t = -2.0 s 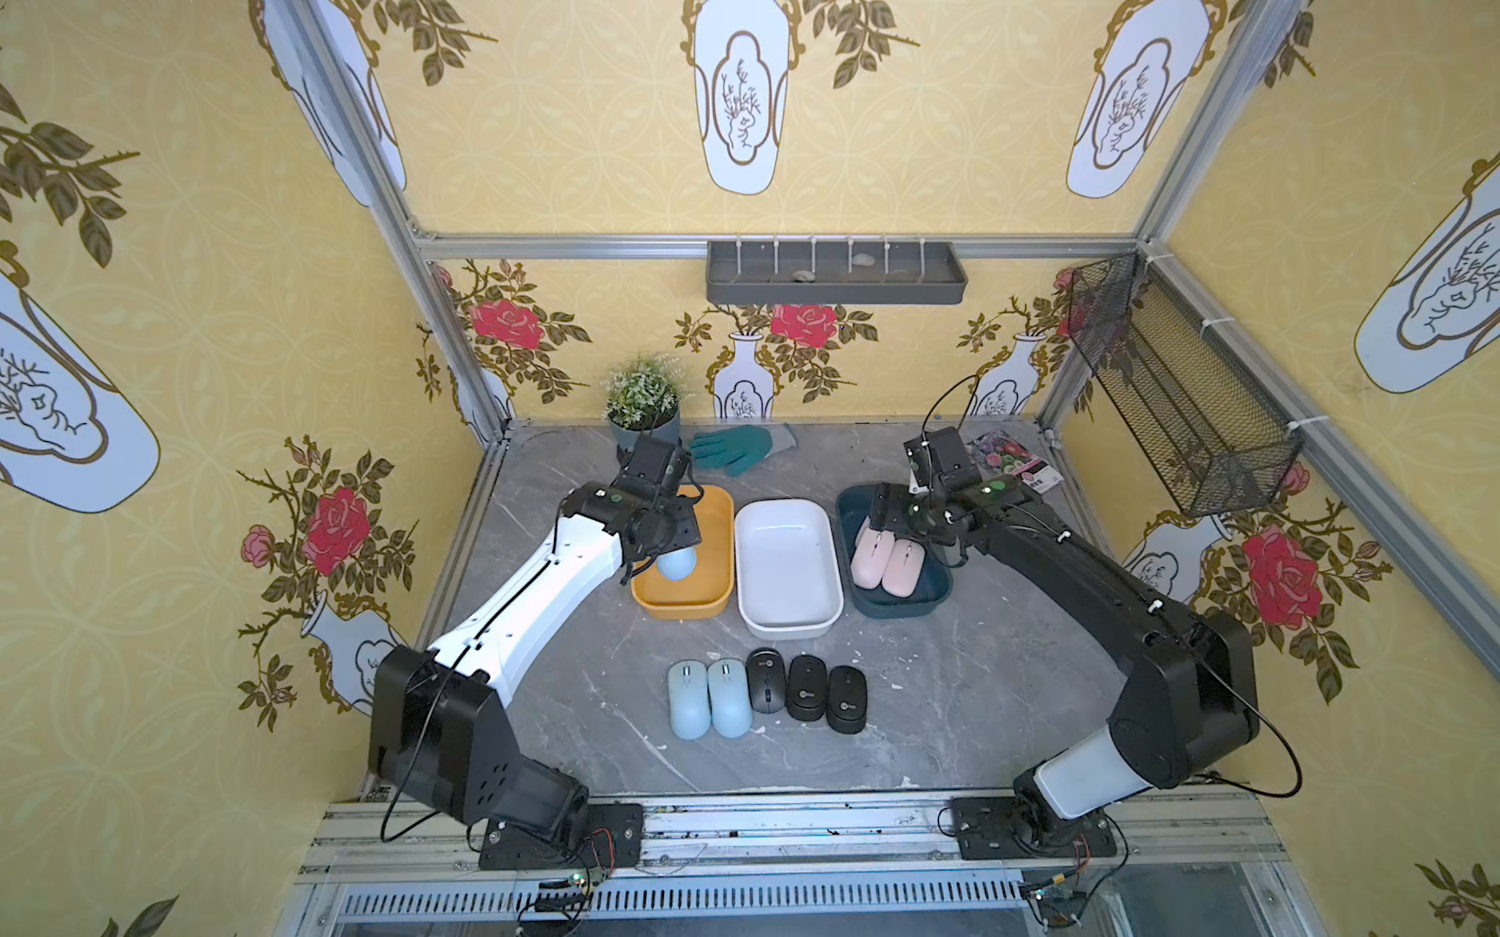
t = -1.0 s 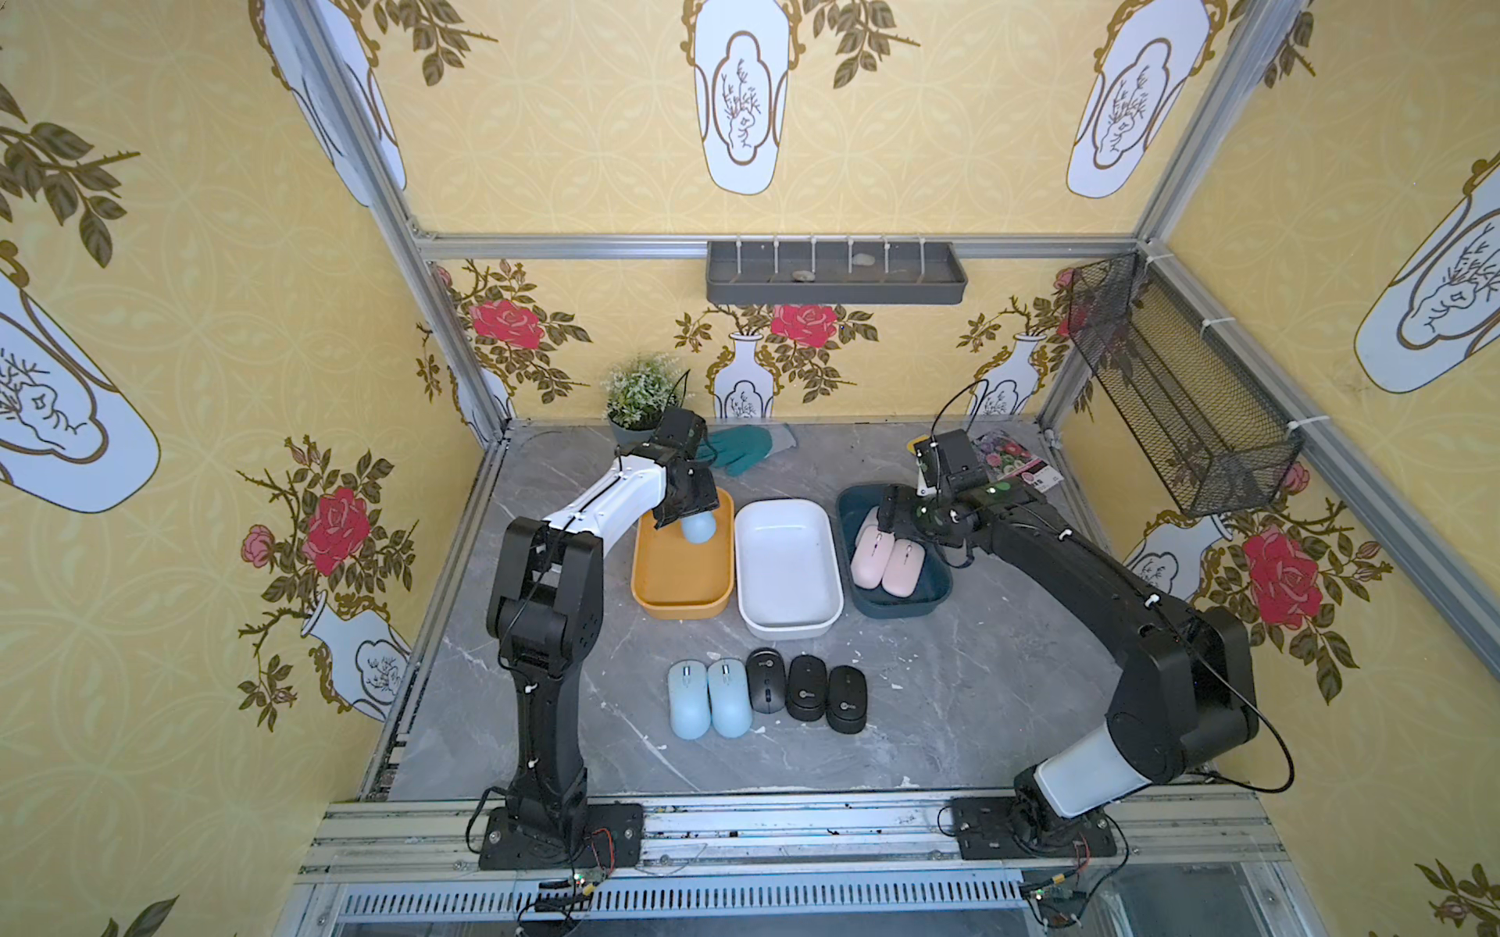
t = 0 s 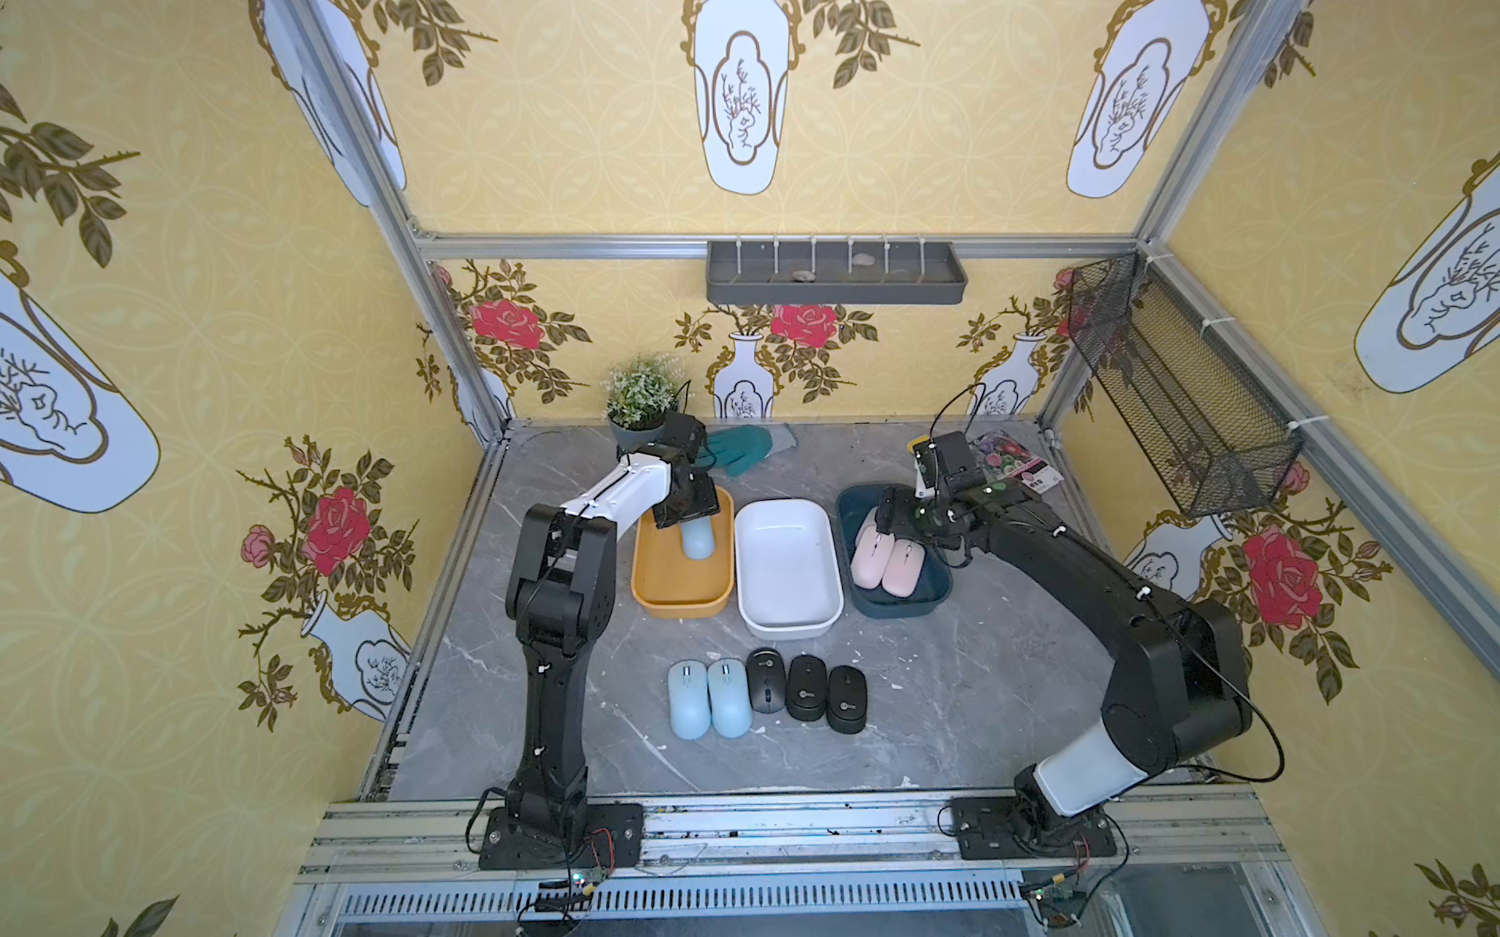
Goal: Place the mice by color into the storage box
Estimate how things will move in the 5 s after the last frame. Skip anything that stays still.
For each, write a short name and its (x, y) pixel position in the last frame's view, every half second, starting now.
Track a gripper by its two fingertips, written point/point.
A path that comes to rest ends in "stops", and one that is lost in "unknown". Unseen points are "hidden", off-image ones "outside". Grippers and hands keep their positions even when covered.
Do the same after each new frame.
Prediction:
light blue mouse: (689, 698) (689, 698) (689, 698) (689, 698) (689, 698) (686, 699) (682, 700) (679, 684) (675, 657) (668, 583) (673, 527)
robot's left gripper: (677, 517)/(710, 507) (653, 517)/(708, 505) (652, 602)/(711, 598) (652, 701)/(706, 692) (660, 718)/(710, 705) (657, 712)/(706, 701) (657, 713)/(705, 703) (661, 706)/(695, 699) (659, 686)/(694, 680) (650, 583)/(687, 577) (657, 526)/(689, 521)

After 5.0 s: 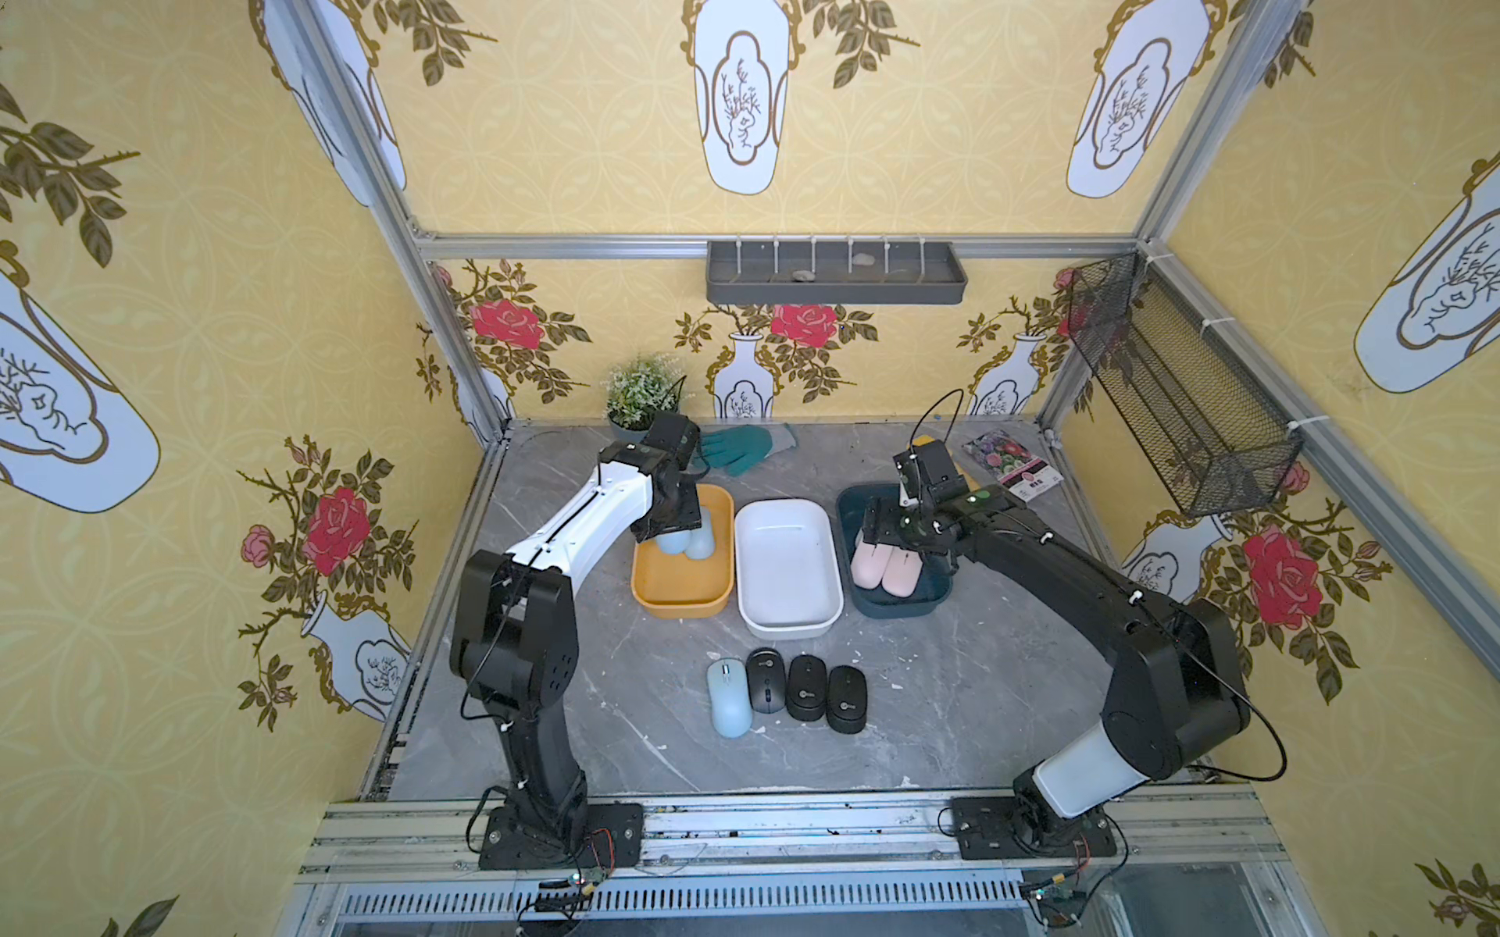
robot's left gripper: (657, 526)/(689, 521) (662, 525)/(692, 520) (664, 537)/(694, 532) (660, 537)/(699, 530) (658, 511)/(707, 502) (678, 585)/(734, 582) (689, 682)/(743, 675) (701, 703)/(752, 694) (697, 713)/(746, 704) (690, 707)/(738, 698) (696, 705)/(730, 700)

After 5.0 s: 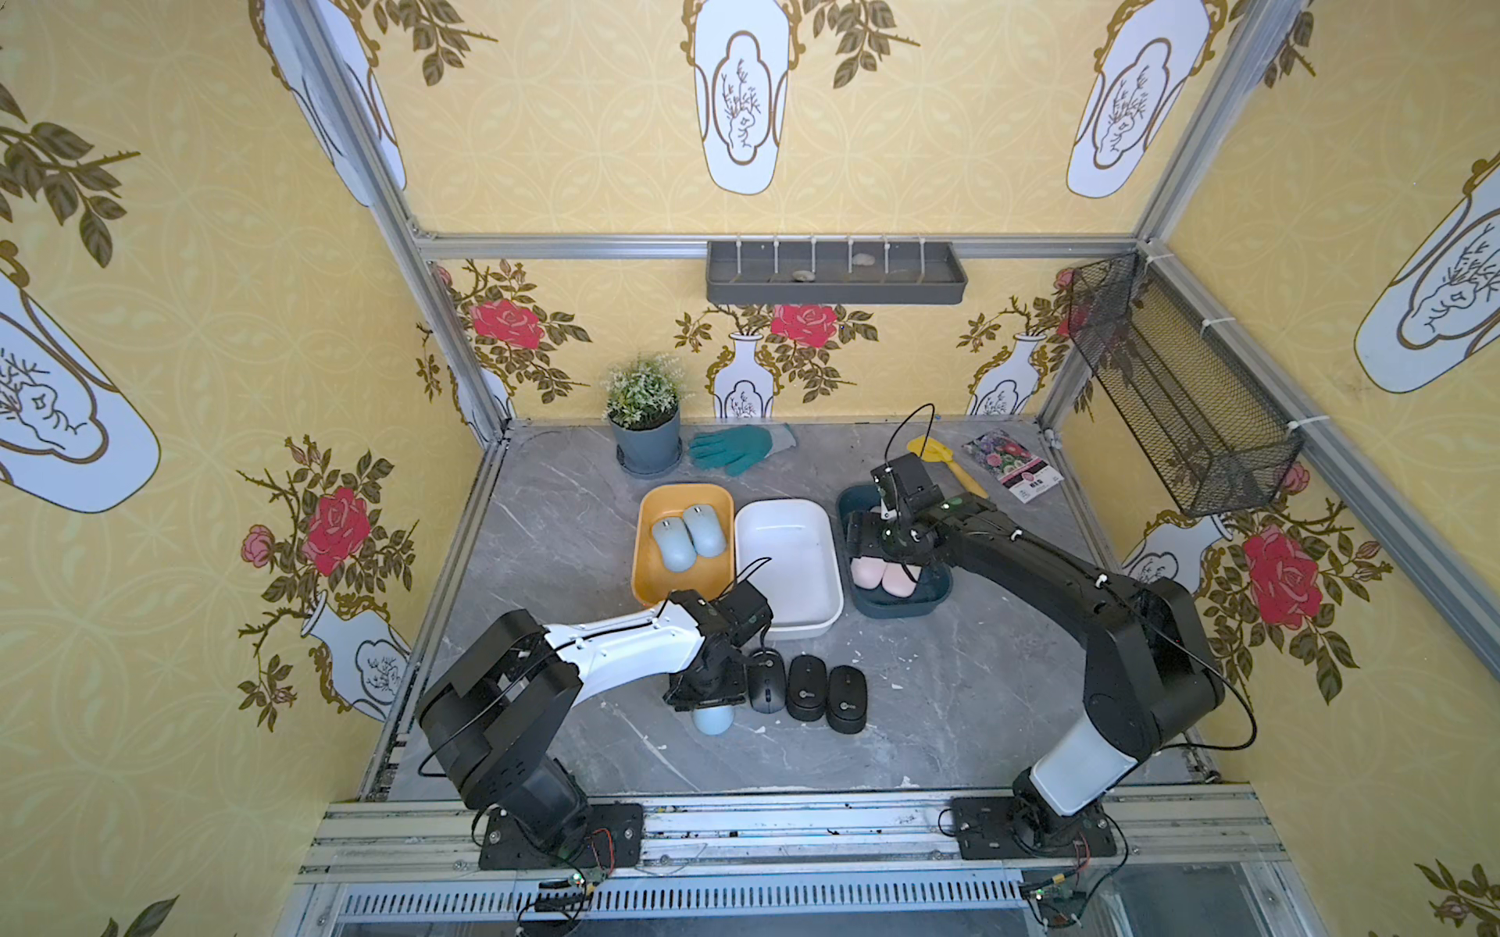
light blue mouse: (712, 698) (710, 693) (698, 621) (681, 556) (695, 544) (697, 562) (693, 569) (691, 572) hidden (691, 572) (691, 572)
robot's left gripper: (696, 705)/(730, 700) (693, 699)/(728, 694) (680, 623)/(717, 616) (659, 542)/(694, 536) (684, 542)/(715, 538) (686, 560)/(716, 557) (678, 563)/(709, 558) (667, 532)/(714, 525) (676, 594)/(727, 595) (713, 688)/(762, 687) (737, 690)/(784, 687)

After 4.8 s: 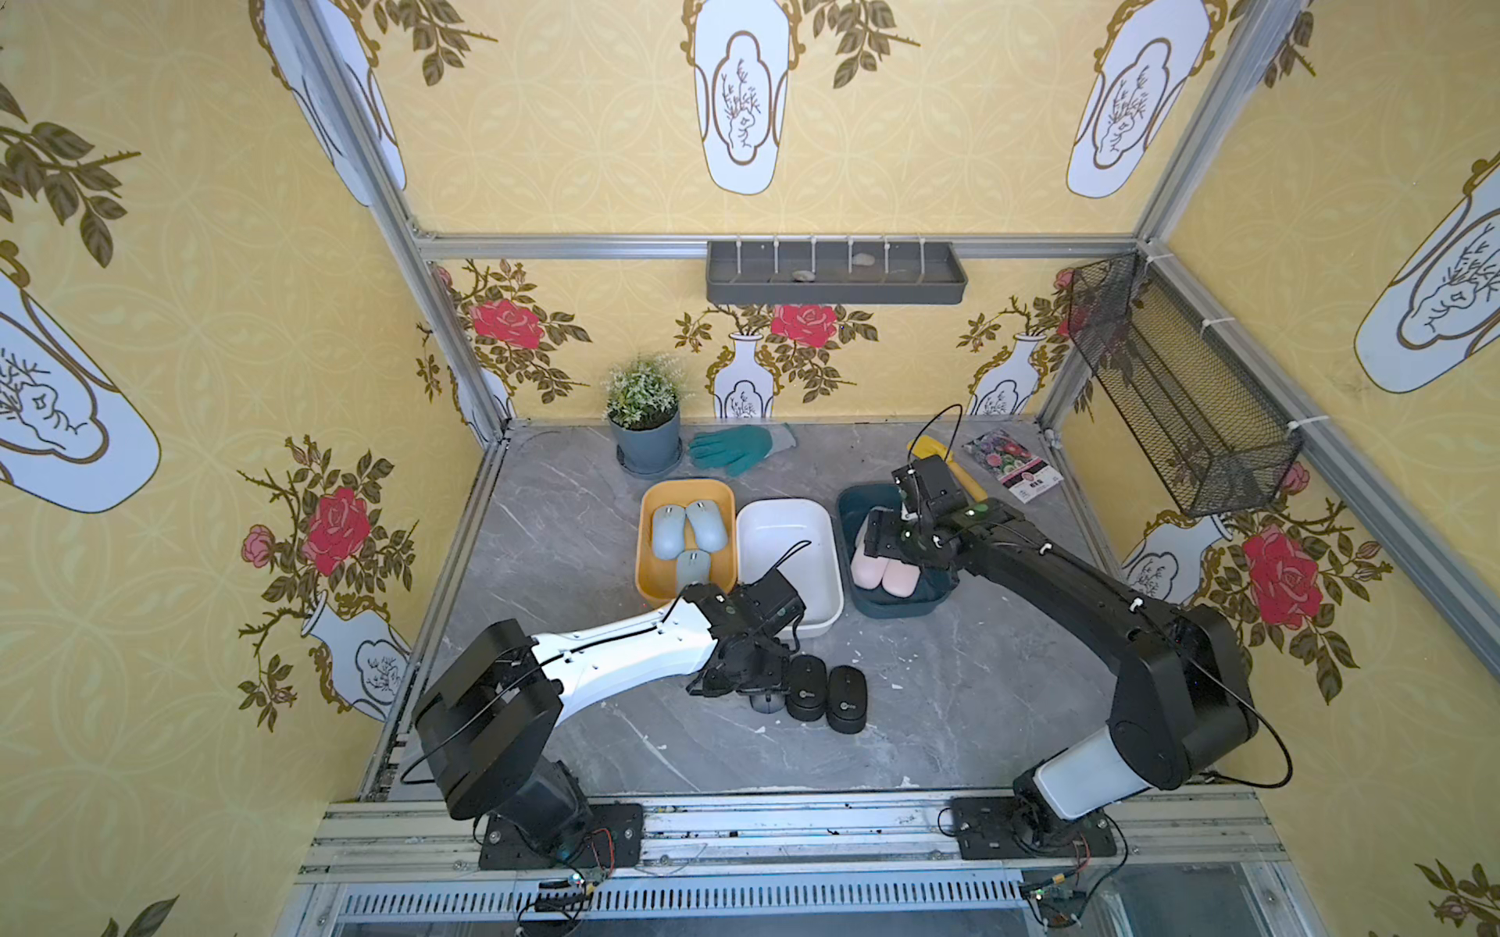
glossy black mouse: (766, 679) (766, 679) (765, 681) (757, 682) (743, 672) (754, 610) (778, 554) (787, 543) stops
robot's left gripper: (732, 686)/(781, 684) (742, 690)/(788, 686) (742, 689)/(784, 685) (742, 689)/(771, 686) (727, 678)/(763, 677) (737, 614)/(774, 615) (767, 544)/(801, 546) (776, 541)/(807, 542) (781, 546)/(810, 549) (779, 550)/(811, 553) (771, 526)/(812, 530)
robot's right gripper: (866, 538)/(912, 547) (871, 543)/(918, 552) (872, 544)/(918, 553) (871, 545)/(918, 554) (870, 546)/(917, 554) (877, 526)/(925, 536) (903, 514)/(953, 525) (901, 521)/(951, 533) stops

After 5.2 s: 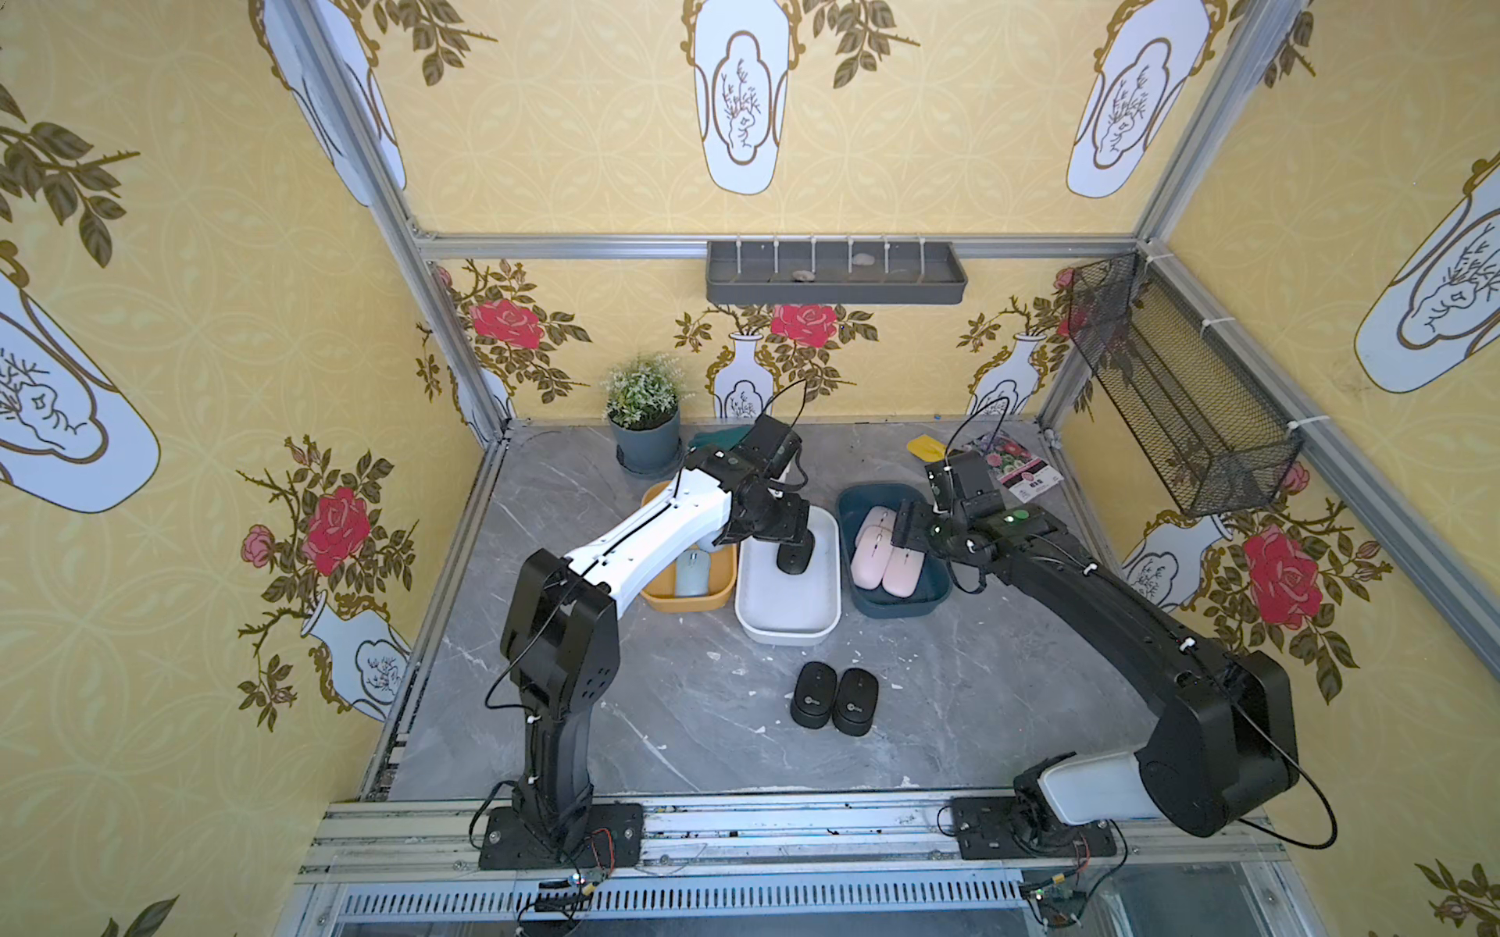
black mouse: (813, 693) (813, 693) (813, 693) (813, 693) (813, 693) (805, 691) (804, 689) (806, 670) (799, 565) stops
robot's left gripper: (760, 529)/(803, 534) (737, 583)/(783, 589) (763, 671)/(810, 682) (792, 694)/(838, 705) (795, 694)/(839, 705) (783, 694)/(826, 703) (786, 693)/(819, 700) (788, 668)/(825, 677) (783, 560)/(819, 566) (776, 552)/(809, 558) (772, 567)/(804, 572)

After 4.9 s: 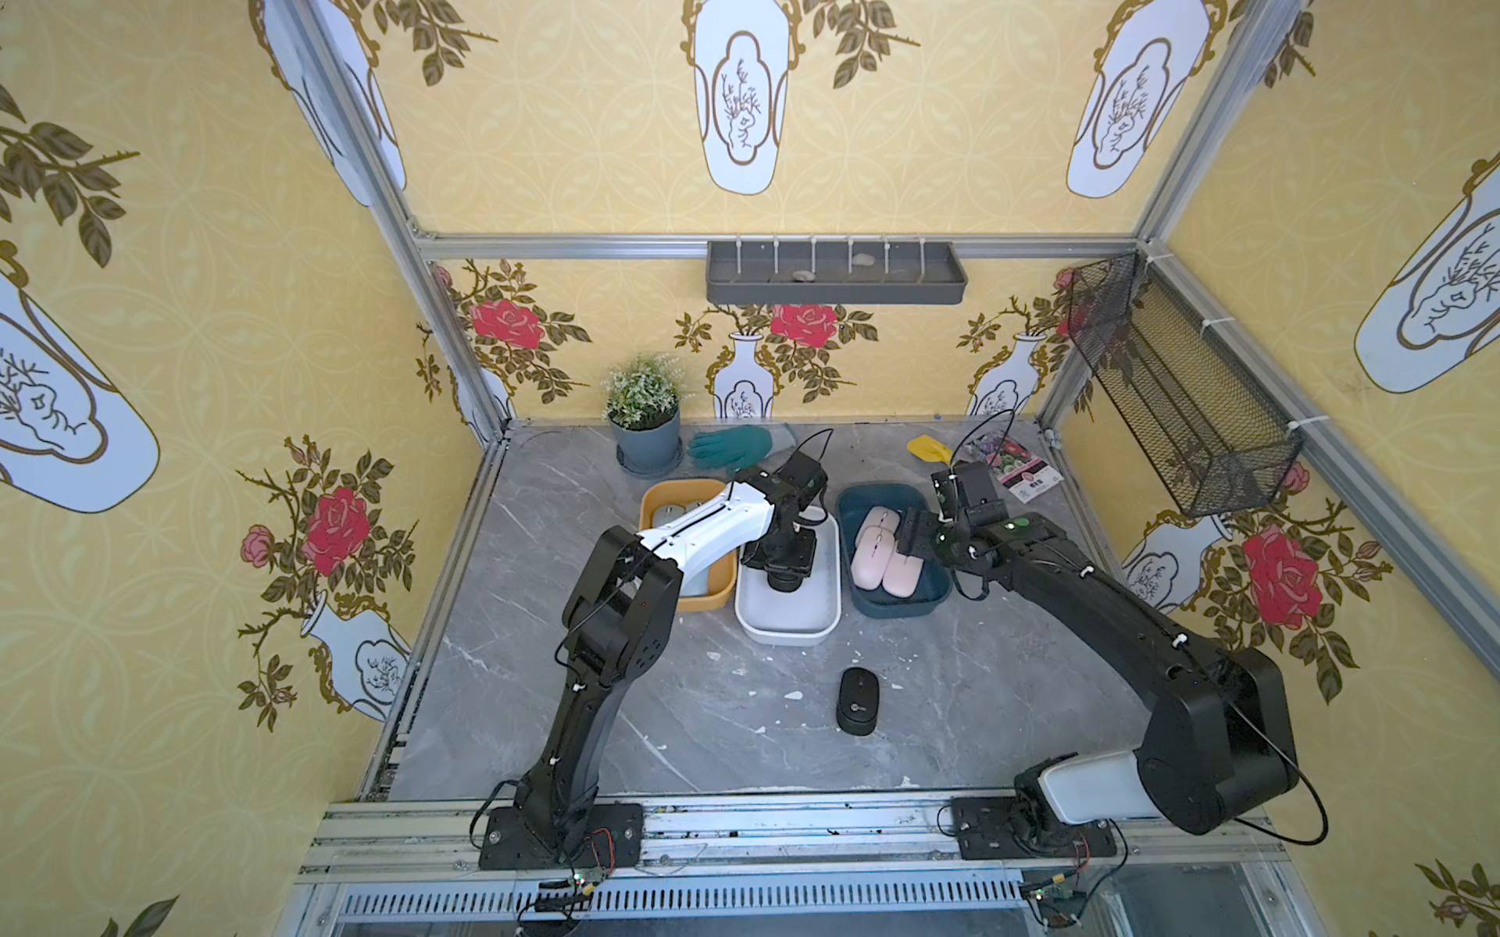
black mouse: (787, 567) (787, 567) (787, 567) (787, 572) (787, 583) hidden (792, 600) stops
robot's left gripper: (771, 566)/(803, 571) (774, 572)/(805, 577) (771, 567)/(804, 572) (769, 568)/(808, 574) (770, 547)/(813, 555) (804, 639)/(855, 656) (834, 694)/(885, 709) (840, 710)/(888, 724) (838, 714)/(886, 728) (835, 718)/(870, 728) (843, 692)/(880, 702)
robot's right gripper: (902, 533)/(951, 546) (900, 527)/(949, 540) (901, 534)/(950, 547) (904, 533)/(953, 546) (910, 528)/(959, 543) (916, 532)/(968, 547) (949, 542)/(1008, 564) (958, 550)/(1018, 575) stops

